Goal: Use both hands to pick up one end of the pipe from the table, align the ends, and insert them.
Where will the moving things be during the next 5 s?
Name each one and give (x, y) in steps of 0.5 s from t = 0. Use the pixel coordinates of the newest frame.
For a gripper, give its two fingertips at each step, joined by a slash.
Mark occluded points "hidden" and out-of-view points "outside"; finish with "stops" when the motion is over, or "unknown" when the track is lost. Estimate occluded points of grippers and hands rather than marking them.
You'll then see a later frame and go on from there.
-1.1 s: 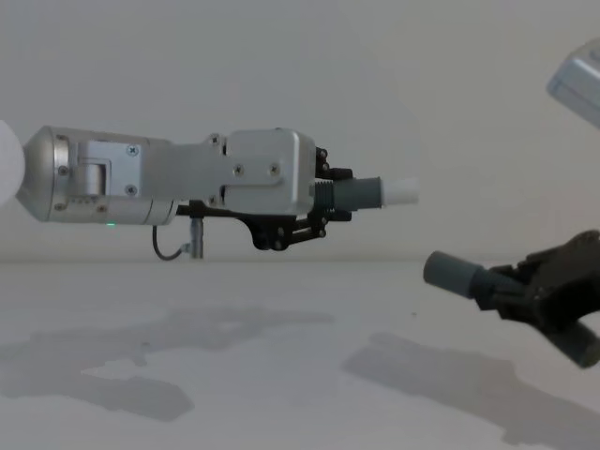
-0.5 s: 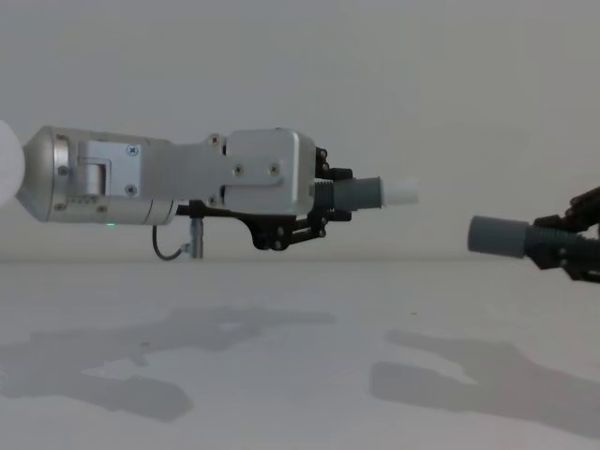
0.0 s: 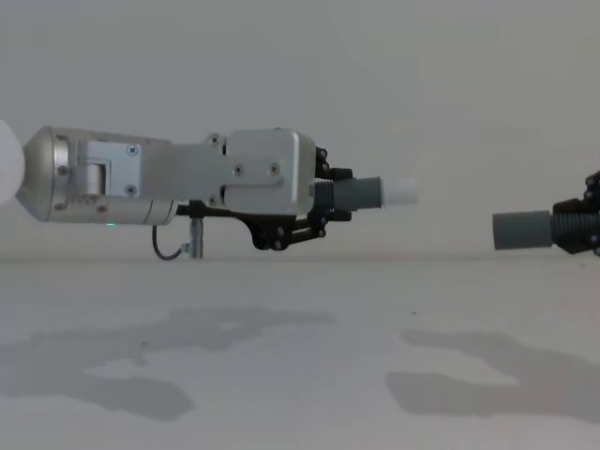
gray corrugated pipe: (563, 226) (555, 204) (535, 196) (515, 189) (500, 184) (494, 186) (489, 185) (485, 180) (479, 178) (475, 181) (473, 183)
robot's right gripper: (560, 240)/(558, 218) (551, 218)/(546, 195) (525, 204)/(520, 182) (504, 196)/(500, 174) (492, 196)/(488, 173) (485, 197)/(481, 175) (480, 196)/(476, 175) (476, 192)/(472, 170) (472, 188)/(469, 166) (465, 192)/(462, 171) (464, 195)/(461, 174)

